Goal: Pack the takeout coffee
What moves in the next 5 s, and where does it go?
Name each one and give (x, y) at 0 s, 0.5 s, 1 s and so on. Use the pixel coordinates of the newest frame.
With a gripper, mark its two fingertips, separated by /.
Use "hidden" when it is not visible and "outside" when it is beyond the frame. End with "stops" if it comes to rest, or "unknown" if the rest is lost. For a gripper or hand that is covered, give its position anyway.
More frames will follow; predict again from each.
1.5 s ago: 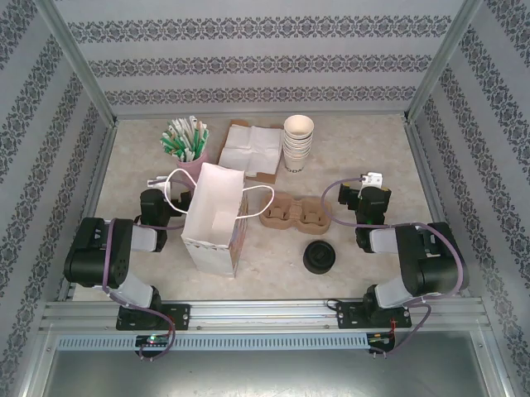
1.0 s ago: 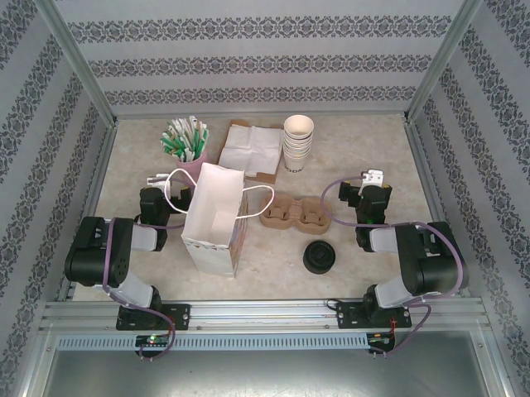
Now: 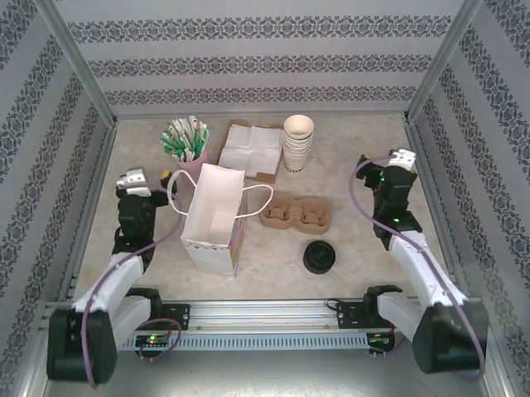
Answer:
black paper coffee cup: (298, 131) (298, 131) (298, 131) (298, 131) (298, 131) (298, 131) (298, 131) (297, 128) (299, 119) (313, 119) (298, 205)
robot's left gripper: (134, 178)/(165, 172) (134, 185)/(154, 174) (140, 188)/(156, 178) (142, 190)/(157, 181) (142, 190)/(157, 181) (141, 190)/(156, 182) (140, 190)/(156, 182) (140, 191)/(156, 183) (139, 194)/(155, 185) (139, 197)/(154, 188) (144, 207)/(158, 198)
robot's right gripper: (369, 158)/(399, 168) (366, 148)/(383, 163) (321, 130)/(330, 137) (311, 128)/(317, 134) (312, 128)/(315, 132) (311, 125)/(315, 129) (310, 126)/(314, 130) (311, 127)/(312, 128) (313, 115)/(314, 116) (339, 110)/(339, 111) (320, 203)/(321, 203)

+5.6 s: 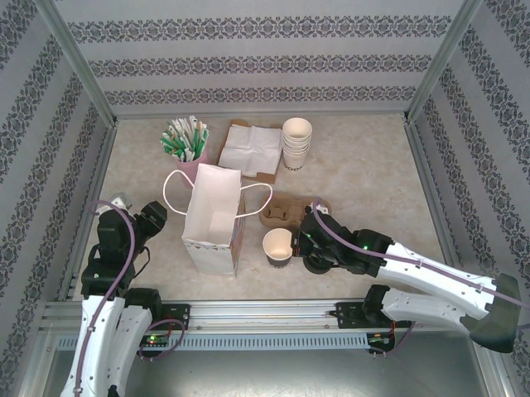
black cup lid: (319, 256) (319, 256) (319, 256) (319, 256) (319, 256) (321, 256) (324, 255) (328, 255) (336, 252) (325, 236) (302, 242)
stack of black lids: (319, 258) (319, 258) (319, 258) (319, 258) (319, 258) (321, 258) (324, 257) (327, 256) (335, 254) stops
robot's right gripper: (294, 239)/(294, 239) (293, 243)/(293, 243) (291, 243)/(301, 244) (307, 237)/(335, 240) (309, 251)/(336, 255) (308, 253)/(333, 257) (310, 252)/(333, 257) (320, 250)/(342, 256) (336, 247)/(356, 256) (317, 235)/(339, 237) (281, 244)/(302, 240)

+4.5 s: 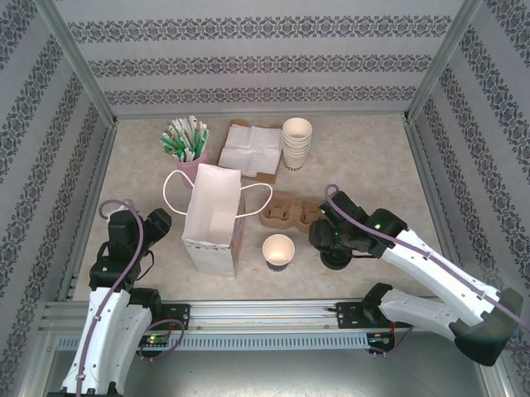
black paper coffee cup: (278, 252) (278, 252) (278, 252) (277, 255) (277, 256) (277, 256) (277, 256) (280, 256) (289, 256) (295, 256) (298, 256)
black cup lid: (325, 236) (302, 242) (278, 248) (277, 251) (277, 251) (277, 251) (277, 251) (279, 252) (290, 252) (296, 253) (299, 252)
robot's right gripper: (316, 235)/(338, 237) (280, 244)/(302, 240) (271, 250)/(292, 244) (270, 253)/(291, 245) (269, 255)/(290, 246) (268, 256)/(289, 246) (270, 256)/(290, 249) (275, 253)/(295, 248) (284, 256)/(305, 248) (287, 258)/(311, 248) (290, 254)/(316, 245)

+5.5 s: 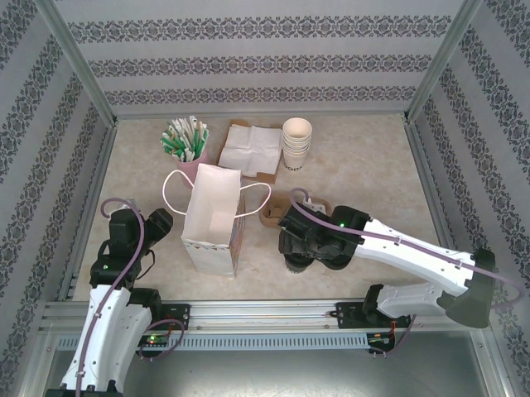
black paper coffee cup: (298, 256) (298, 256) (298, 256) (299, 256) (299, 256) (307, 251) (320, 244) (351, 218) (356, 214) stops
black cup lid: (299, 252) (299, 252) (300, 252) (301, 252) (301, 251) (308, 246) (321, 239) (353, 213) (358, 210) stops
robot's right gripper: (287, 244)/(315, 246) (289, 244)/(316, 251) (289, 246)/(315, 253) (292, 247)/(314, 253) (291, 249)/(313, 251) (292, 247)/(313, 249) (314, 235)/(335, 237) (345, 209)/(366, 214) (350, 205)/(370, 211) stops

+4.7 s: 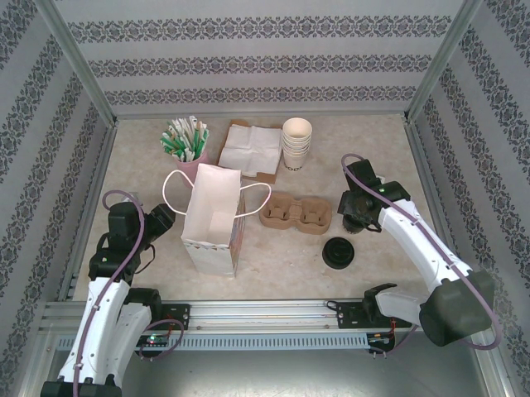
robot's right gripper: (349, 207)/(372, 214) (349, 209)/(372, 216) (349, 207)/(377, 216) (318, 196)/(341, 181) (296, 208)/(301, 192) (294, 216)/(295, 203) (296, 214)/(297, 201) (295, 216)/(296, 204) (295, 215)/(295, 206) (295, 210)/(295, 202) (296, 209)/(297, 200)

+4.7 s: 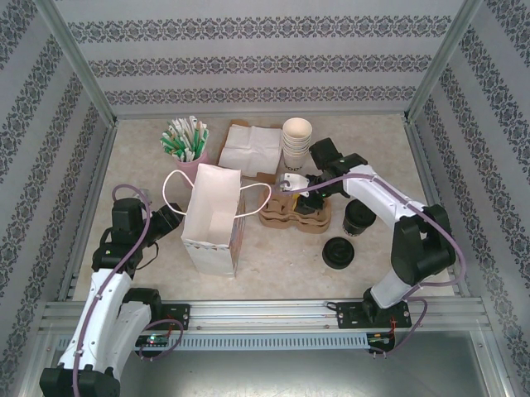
white paper bag with handles: (215, 220) (215, 220) (215, 220) (215, 220) (217, 221) (219, 221) (226, 222) (241, 221) (254, 218) (261, 216) (259, 218)
brown pulp cup carrier: (296, 205) (296, 203) (297, 201) (297, 198) (302, 192) (306, 185) (313, 173) (318, 154) (307, 144) (285, 153) (273, 168)
robot's left gripper: (166, 218)/(179, 210) (166, 218)/(179, 210) (163, 220)/(177, 210) (165, 225)/(176, 217) (175, 240)/(185, 233) (188, 248)/(197, 241) (199, 254)/(208, 248) (213, 254)/(222, 249) (229, 257)/(238, 253) (237, 251)/(247, 247) (220, 249)/(234, 246)
robot's right gripper: (294, 209)/(295, 200) (296, 211)/(297, 202) (295, 208)/(297, 199) (295, 204)/(299, 195) (298, 197)/(305, 191) (301, 189)/(309, 185) (307, 176)/(315, 172) (316, 156)/(326, 153) (309, 141)/(319, 138) (273, 161)/(282, 155) (256, 176)/(264, 170)

